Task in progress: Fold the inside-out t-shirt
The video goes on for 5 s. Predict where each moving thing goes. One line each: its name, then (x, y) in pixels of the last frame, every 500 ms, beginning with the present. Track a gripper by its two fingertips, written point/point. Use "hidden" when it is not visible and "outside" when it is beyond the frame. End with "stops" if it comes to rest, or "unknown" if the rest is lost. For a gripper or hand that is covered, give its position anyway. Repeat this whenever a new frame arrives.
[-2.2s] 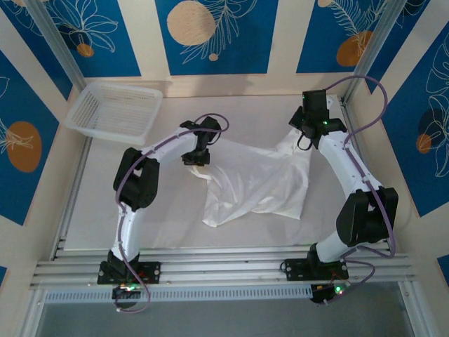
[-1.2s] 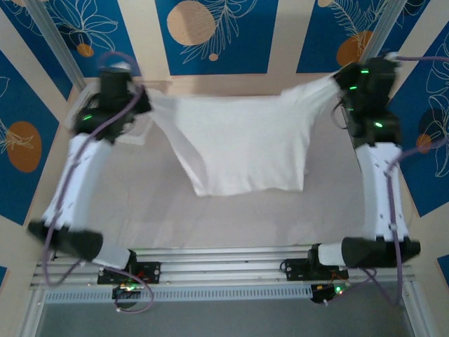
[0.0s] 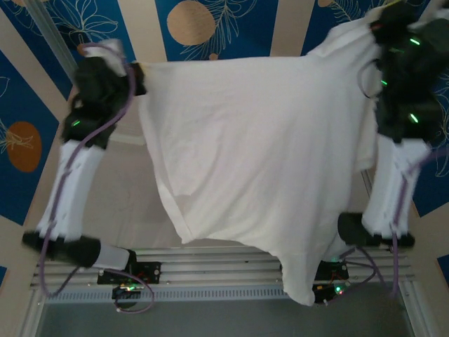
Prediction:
white t-shirt: (266, 151) (252, 180) (252, 180) (250, 177) (243, 168) (241, 166) (241, 166) (240, 162) (239, 158) stops
robot's left gripper: (136, 65)/(136, 65) (164, 83)/(174, 81) (204, 140)/(204, 140) (195, 159)/(195, 159) (188, 140)/(189, 140) (180, 146)/(188, 144) (171, 181)/(180, 180) (169, 177)/(179, 175) (168, 178)/(178, 176) (176, 188)/(186, 187) (180, 185)/(183, 185)
robot's right gripper: (396, 3)/(396, 3) (308, 59)/(316, 64) (296, 128)/(296, 129) (291, 160)/(291, 160) (282, 122)/(282, 122) (305, 188)/(308, 191) (292, 216)/(298, 223) (293, 174)/(296, 177) (306, 203)/(310, 210) (298, 200)/(298, 200) (299, 190)/(299, 190)

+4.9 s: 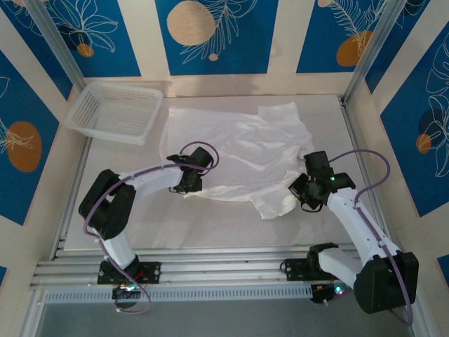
white t-shirt: (239, 155) (238, 154) (238, 152) (238, 152) (238, 155) (239, 161) (241, 165) (244, 171) (247, 176) stops
robot's left gripper: (184, 185)/(190, 185) (172, 186)/(172, 186) (183, 184)/(190, 182) (180, 189)/(180, 189) (171, 174)/(171, 174) (147, 129)/(147, 129) (174, 158)/(174, 158) (168, 156)/(173, 155) (169, 175)/(174, 172) (176, 166)/(178, 164) (177, 173)/(177, 173)
robot's right gripper: (297, 193)/(297, 193) (308, 176)/(308, 176) (310, 170)/(310, 170) (309, 170)/(309, 170) (314, 162)/(314, 162) (352, 121)/(352, 121) (327, 145)/(327, 145) (331, 146)/(331, 146) (326, 147)/(326, 147) stops

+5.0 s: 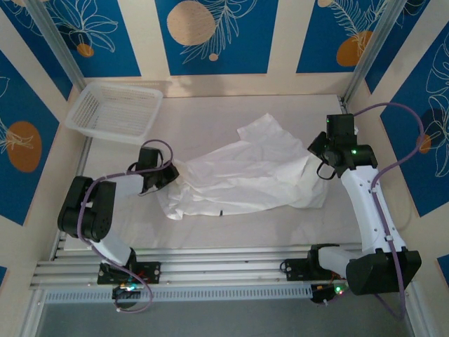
white t-shirt: (247, 176) (238, 126) (252, 117) (244, 94) (237, 91) (239, 124) (241, 146) (243, 163) (243, 167) stops
robot's left gripper: (177, 173)/(177, 173) (134, 91)/(134, 91) (62, 78)/(62, 78) (127, 36)/(127, 36) (115, 17)/(115, 17) (171, 154)/(171, 154) (160, 166)/(160, 166) (147, 168)/(158, 165) (171, 170)/(182, 168) (169, 174)/(181, 173) (183, 175)/(183, 174)
robot's right gripper: (323, 147)/(323, 147) (366, 69)/(366, 69) outside outside outside (309, 152)/(309, 152) (336, 173)/(336, 173) (337, 158)/(343, 170) (284, 168)/(299, 172) (310, 168)/(310, 168) (316, 166)/(321, 170)

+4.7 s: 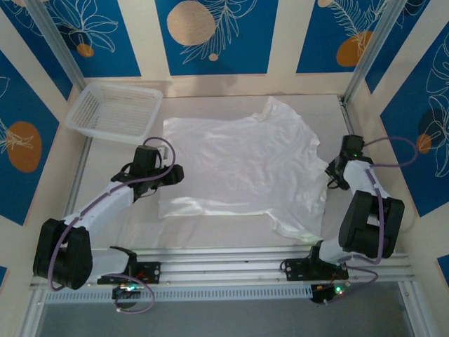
robot's left gripper: (169, 174)/(181, 173) (193, 169)/(193, 169) (187, 156)/(187, 156) (172, 151)/(181, 149) (169, 172)/(179, 169) (167, 174)/(178, 172) (166, 176)/(177, 174) (161, 178)/(172, 175) (154, 202)/(164, 198) (160, 208)/(169, 203) (165, 205)/(165, 205)
robot's right gripper: (333, 172)/(341, 180) (302, 170)/(302, 170) (294, 157)/(294, 157) (327, 184)/(333, 193) (321, 196)/(328, 204) (320, 187)/(325, 193) (318, 188)/(324, 195) (321, 190)/(321, 190) (326, 188)/(326, 188) (323, 191)/(323, 191) (324, 193)/(324, 193)

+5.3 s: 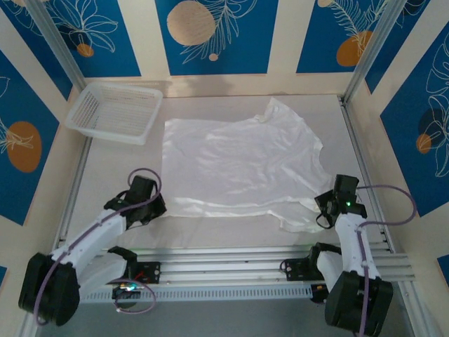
white t-shirt: (249, 167) (247, 161) (246, 152) (246, 152) (246, 152) (246, 151) (245, 150) (245, 150) (245, 164) (247, 179) (247, 185)
robot's left gripper: (162, 208)/(162, 208) (160, 177)/(160, 177) (156, 166)/(156, 166) (160, 169)/(167, 166) (154, 165)/(165, 161) (159, 175)/(170, 171) (166, 173)/(177, 170) (176, 165)/(176, 165) (174, 181)/(174, 181) (164, 193)/(177, 189) (160, 162)/(176, 162)
robot's right gripper: (325, 205)/(325, 205) (330, 175)/(330, 175) (326, 164)/(326, 164) (318, 159)/(323, 166) (313, 189)/(320, 199) (304, 172)/(304, 172) (297, 112)/(303, 121) (294, 159)/(294, 159) (307, 177)/(307, 178) (307, 172)/(309, 175) (297, 141)/(308, 141)

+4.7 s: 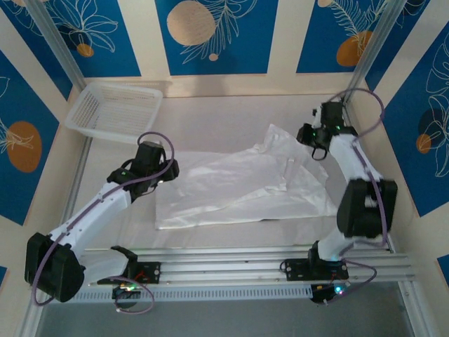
white t-shirt: (247, 185) (247, 185) (247, 185) (246, 184) (246, 184) (247, 184) (248, 185) (248, 189) (248, 193) (248, 197) (248, 197)
robot's left gripper: (159, 170)/(173, 167) (161, 162)/(180, 162) (157, 155)/(175, 154) (154, 155)/(168, 154) (158, 155)/(168, 152) (160, 155)/(160, 155) (156, 155)/(156, 155) (151, 173)/(151, 173) (148, 190)/(151, 189) (150, 175)/(161, 170) (152, 174)/(165, 170)
robot's right gripper: (302, 137)/(307, 139) (292, 144)/(303, 143) (295, 144)/(295, 143) (301, 138)/(301, 138) (301, 138)/(301, 138) (307, 138)/(307, 138) (308, 140)/(308, 140) (315, 156)/(315, 156) (311, 179)/(315, 183) (301, 145)/(312, 151) (301, 159)/(301, 159)

